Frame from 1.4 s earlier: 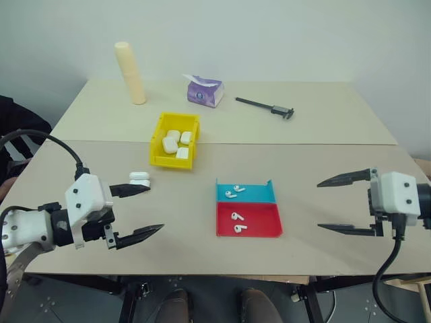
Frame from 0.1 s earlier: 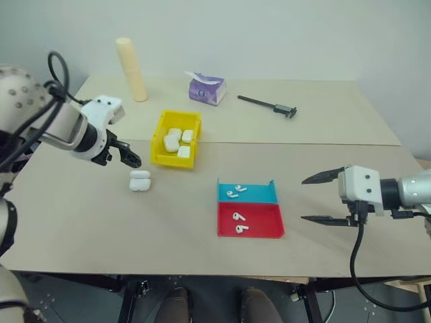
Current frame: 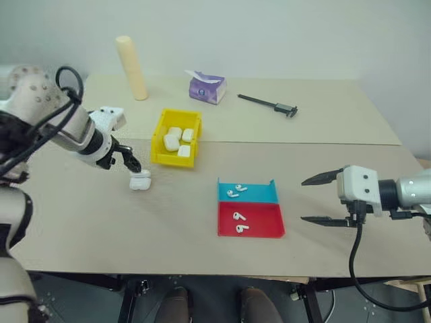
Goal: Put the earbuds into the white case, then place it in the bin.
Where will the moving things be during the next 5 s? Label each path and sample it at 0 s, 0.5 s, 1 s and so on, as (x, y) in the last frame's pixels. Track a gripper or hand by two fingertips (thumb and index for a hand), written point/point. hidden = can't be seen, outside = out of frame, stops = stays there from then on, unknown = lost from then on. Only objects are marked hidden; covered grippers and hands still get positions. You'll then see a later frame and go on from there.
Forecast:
white earbud charging case: (140, 180) (140, 180) (140, 180) (140, 180) (141, 178) (141, 173) (141, 170) stops
left gripper: (136, 166)/(140, 172) (133, 172)/(145, 176) (130, 178)/(149, 180) (128, 183)/(153, 184) (130, 184)/(149, 186) (133, 175)/(150, 173) (131, 169)/(137, 172) (135, 168)/(142, 173) (137, 172)/(147, 180) (137, 172)/(150, 182) (137, 172)/(151, 182)
right gripper: (301, 184)/(300, 218) (301, 187)/(300, 220) (302, 189)/(299, 221) (302, 190)/(300, 223) (304, 190)/(301, 223) (304, 192)/(302, 224) (302, 190)/(300, 223) (301, 194)/(299, 226) (302, 197)/(300, 230) stops
human hand on the left: outside outside outside outside (9, 129)/(4, 133) (14, 123)/(10, 129) (13, 123)/(9, 129) (6, 114)/(3, 119) (11, 118)/(7, 126) (7, 122)/(3, 127) (4, 122)/(1, 127)
human hand on the right: outside outside outside (19, 167)/(16, 174) (13, 174)/(13, 179) (10, 177)/(11, 182) outside (9, 172)/(8, 178) (13, 171)/(16, 175) (10, 173)/(14, 177) (8, 174)/(13, 177)

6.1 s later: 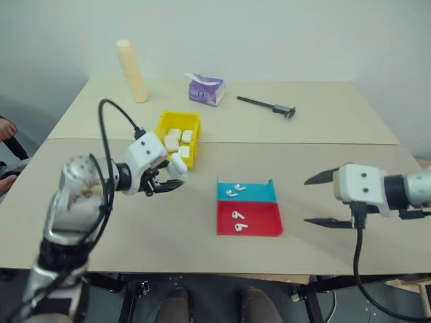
white earbud charging case: (178, 168) (192, 193) (196, 205) (196, 210) (195, 214) (196, 214) (196, 214) (196, 213) (203, 195) (218, 199) (222, 201)
white earbud: (240, 228) (240, 228) hidden hidden hidden hidden hidden hidden (242, 180) (263, 147) (240, 170)
left gripper: (169, 162)/(184, 182) (184, 186)/(202, 206) (188, 197)/(206, 217) (188, 202)/(206, 221) (189, 206)/(206, 225) (189, 206)/(206, 225) (189, 206)/(207, 225) (189, 205)/(207, 224) (195, 187)/(215, 209) (210, 185)/(230, 219) (213, 186)/(234, 225)
right gripper: (304, 184)/(304, 220) (268, 198)/(277, 235) (250, 207)/(260, 238) (243, 213)/(250, 236) (238, 218)/(242, 236) (238, 221)/(241, 234) (238, 223)/(240, 233) (238, 225)/(239, 231) (242, 176)/(240, 184) (260, 141)/(255, 153) (236, 161)/(233, 177)

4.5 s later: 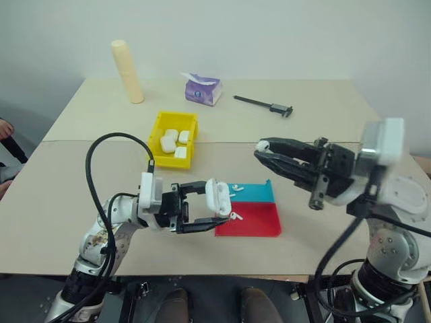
white earbud charging case: (218, 199) (222, 201) (222, 201) (223, 202) (224, 203) (222, 201) (191, 228) (200, 230) stops
white earbud: (263, 147) (240, 170) (236, 182) (230, 187) (229, 192) (227, 192) (192, 220) (201, 222) stops
left gripper: (210, 185)/(230, 219) (213, 186)/(234, 225) (214, 186)/(235, 225) (215, 187)/(235, 225) (216, 188)/(236, 225) (214, 186)/(234, 221) (185, 216)/(198, 243) (194, 219)/(208, 243) stops
right gripper: (260, 141)/(255, 153) (236, 161)/(233, 177) (232, 174)/(229, 189) (227, 178)/(225, 194) (226, 178)/(225, 198) (234, 187)/(234, 207) (250, 173)/(252, 186) (240, 180)/(243, 190) (235, 184)/(239, 193) stops
human hand on the right: (11, 181)/(8, 188) (13, 180)/(9, 188) (12, 180)/(9, 188) (13, 180)/(9, 188) (13, 180)/(9, 188) (6, 188)/(3, 195) (17, 175)/(11, 184) (15, 173)/(12, 181) (15, 168)/(17, 172) (14, 167)/(12, 174) (15, 169)/(12, 176)

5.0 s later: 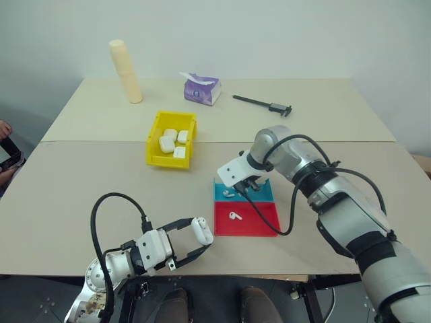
white earbud charging case: (203, 231) (203, 230) (207, 211) (222, 185) (230, 178) (230, 178) (230, 179) (236, 179) (250, 180) (245, 171) (222, 131)
white earbud: (203, 223) (203, 223) (207, 203) (225, 177) (233, 169) (233, 170) (234, 170) (239, 171) (253, 172) hidden hidden
white earbud: hidden hidden (240, 161) (261, 149) (241, 172) (236, 179) (236, 184) (242, 185) hidden hidden hidden
left gripper: (196, 220)/(211, 244) (197, 219)/(211, 243) (199, 199)/(217, 224) (215, 176)/(233, 204) (222, 168)/(242, 197) (222, 170)/(242, 198) (223, 170)/(241, 199) (229, 169)/(246, 197) (245, 171)/(261, 196) (239, 161)/(251, 185) (212, 124)/(230, 143)
right gripper: (234, 185)/(237, 191) (236, 185)/(238, 191) (242, 155)/(240, 165) (261, 143)/(256, 156) (242, 166)/(236, 178) (238, 173)/(232, 185) (235, 175)/(226, 198) (251, 158)/(246, 173) (232, 185)/(232, 188) (245, 177)/(245, 180) (262, 141)/(262, 144)
human hand on the left: (11, 129)/(7, 135) (12, 129)/(8, 135) (19, 124)/(15, 131) (14, 127)/(10, 133) (13, 128)/(9, 134) (13, 128)/(9, 134) (13, 128)/(9, 134) (13, 128)/(9, 134) (14, 127)/(10, 133) (16, 125)/(12, 131) (20, 124)/(16, 130)
human hand on the right: (15, 169)/(12, 176) (15, 169)/(12, 176) (22, 164)/(18, 172) (18, 167)/(14, 175) (17, 168)/(13, 176) (17, 168)/(13, 175) (17, 168)/(13, 175) (17, 168)/(13, 176) (20, 165)/(15, 173) (22, 164)/(17, 172) (24, 162)/(20, 171)

